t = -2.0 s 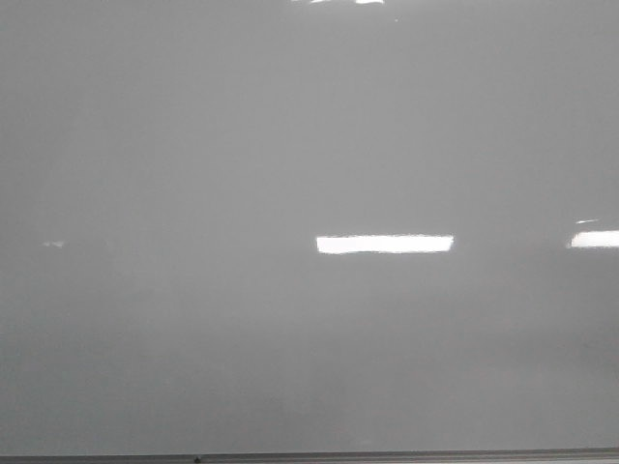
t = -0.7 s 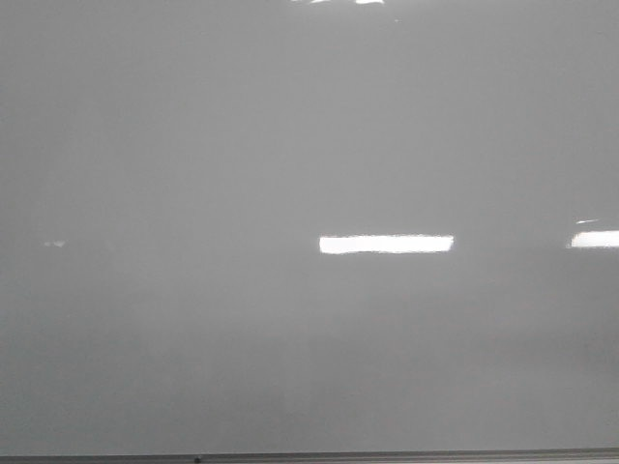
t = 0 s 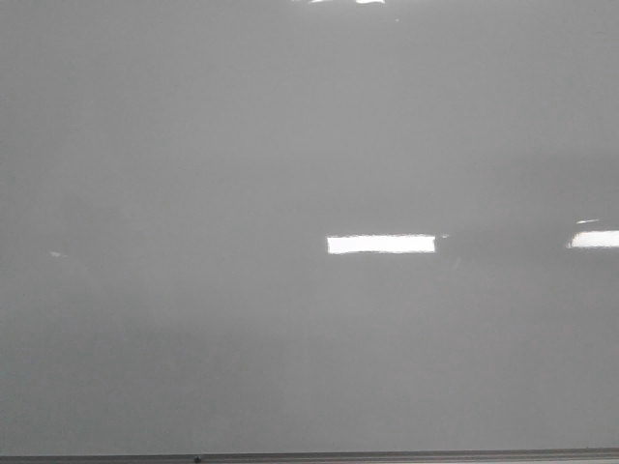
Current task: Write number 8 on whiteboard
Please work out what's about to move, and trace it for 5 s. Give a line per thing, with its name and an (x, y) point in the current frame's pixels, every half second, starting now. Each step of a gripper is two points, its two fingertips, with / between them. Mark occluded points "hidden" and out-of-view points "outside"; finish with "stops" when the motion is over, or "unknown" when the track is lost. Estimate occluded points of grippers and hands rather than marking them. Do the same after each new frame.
whiteboard marker with red piece taped on: hidden hidden hidden hidden hidden hidden hidden (168, 221) (174, 219) (183, 212) (198, 202)
robot's left gripper: outside outside outside outside outside/(14, 191) outside outside (141, 239)/(135, 252) (159, 248)/(152, 263) (169, 242)/(163, 256) (186, 230)/(182, 245)
robot's right gripper: outside outside outside outside outside outside outside (585, 177)/(602, 156) (269, 158)/(305, 144) (201, 207)/(245, 190) (190, 205)/(211, 200)

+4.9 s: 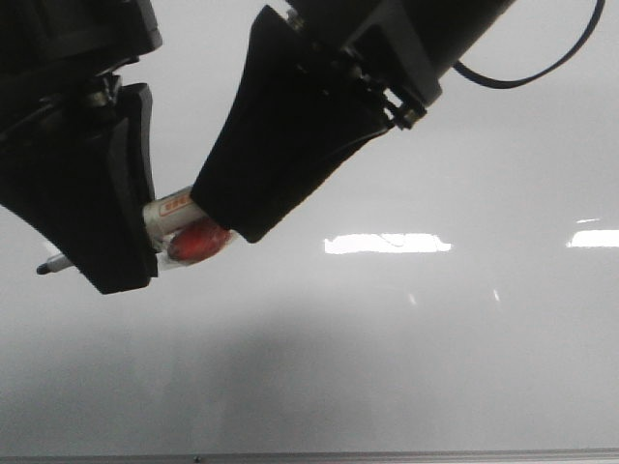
whiteboard marker with red piece taped on: (191, 206) (222, 192) (319, 153) (336, 141) (294, 148) (302, 173) (298, 242) (264, 240) (264, 176) (275, 101) (209, 77)
robot's left gripper: (180, 235)/(175, 249) (203, 203)/(201, 248) (49, 101)/(61, 117) outside outside outside outside outside outside outside outside
robot's right gripper: (186, 208)/(220, 198) (215, 195)/(233, 191) (400, 145)/(414, 145) (315, 128)/(332, 132) (293, 103)/(310, 106) (312, 168)/(329, 169) (335, 258)/(352, 256) (266, 250)/(284, 248) (305, 161)/(322, 162) (283, 102)/(300, 104) (232, 38)/(238, 25)

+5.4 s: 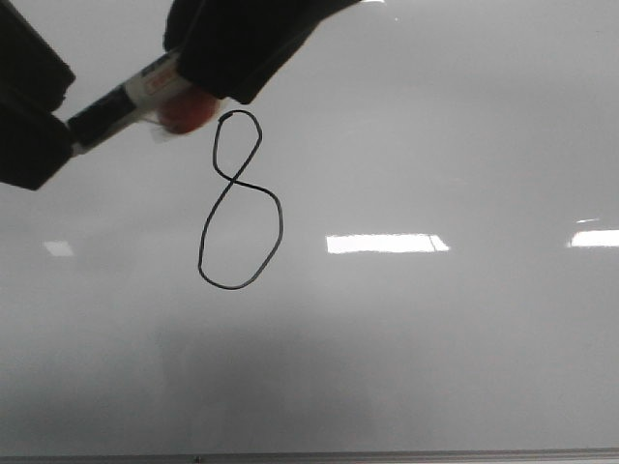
whiteboard marker with red piece taped on: (152, 86) (87, 81) (80, 81) (11, 94) hidden hidden hidden hidden hidden hidden hidden
robot's left gripper: (94, 72)/(90, 119) (100, 95)/(96, 119) (98, 103)/(96, 117) (14, 132)/(23, 135) outside outside outside outside/(4, 201) outside outside outside
robot's right gripper: (162, 73)/(164, 55) (88, 75)/(94, 54) (71, 66)/(91, 33) outside outside outside outside stops

